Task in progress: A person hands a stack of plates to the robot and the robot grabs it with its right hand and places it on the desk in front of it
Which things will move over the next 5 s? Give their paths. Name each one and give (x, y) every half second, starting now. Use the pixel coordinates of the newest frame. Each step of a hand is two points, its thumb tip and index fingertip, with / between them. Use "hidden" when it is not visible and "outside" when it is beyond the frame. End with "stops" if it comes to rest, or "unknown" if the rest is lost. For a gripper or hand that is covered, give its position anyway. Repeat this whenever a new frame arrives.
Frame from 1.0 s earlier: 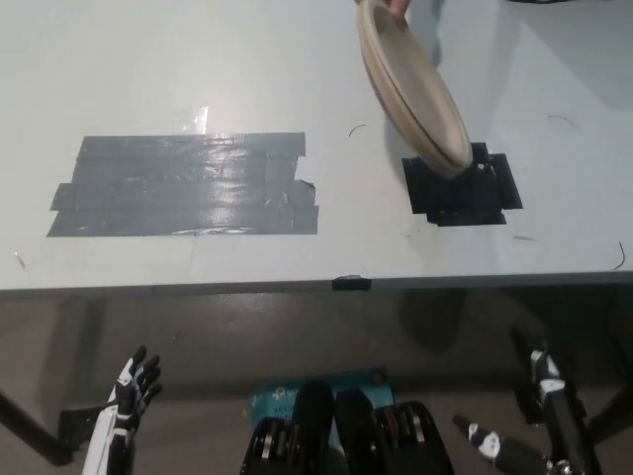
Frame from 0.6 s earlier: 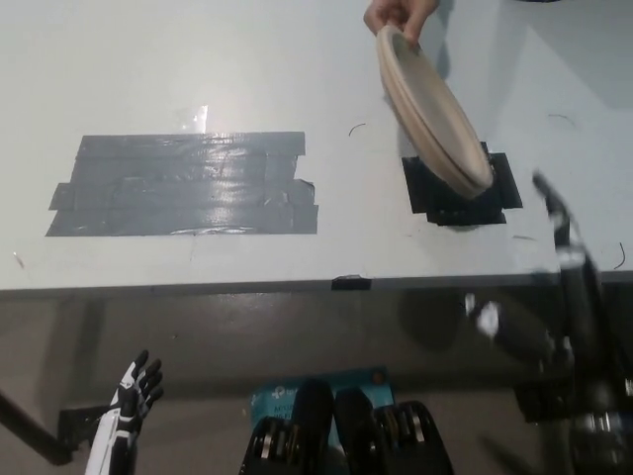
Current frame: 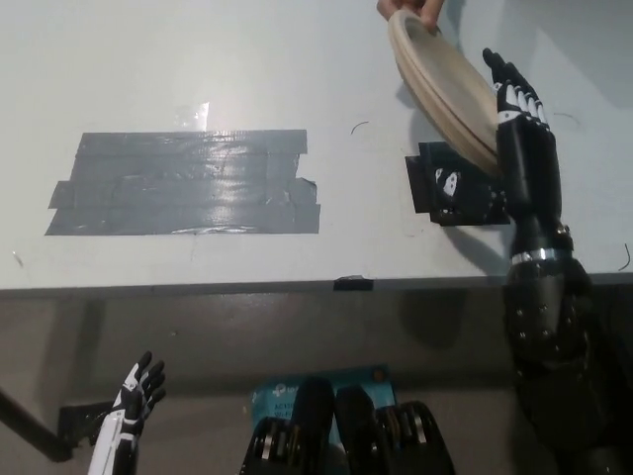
stack of beige plates: (452, 95) (450, 90) (451, 71) (477, 42) (482, 79) (466, 142) (462, 147) (460, 141) (470, 147) stops
left robot hand: (162, 363)/(149, 352) (164, 361)/(151, 351) (165, 361)/(153, 351) (165, 356)/(154, 346) (166, 352)/(154, 342) (167, 348)/(154, 338) (169, 347)/(155, 335) (171, 350)/(156, 338) (174, 350)/(158, 337) (176, 326)/(164, 315) (180, 318)/(168, 308)
right robot hand: (438, 173)/(487, 50) (442, 148)/(481, 39) (454, 127)/(468, 96) (473, 65)/(516, 36) (487, 102)/(516, 70) (472, 169)/(477, 132) (458, 191)/(449, 142) (462, 203)/(444, 116) (500, 223)/(496, 114) (505, 245)/(517, 132) (480, 351)/(495, 207)
human hand: (429, 28)/(395, 23) (428, 24)/(392, 22) (415, 9)/(381, 17) (421, 1)/(437, 54) outside outside outside outside outside outside outside

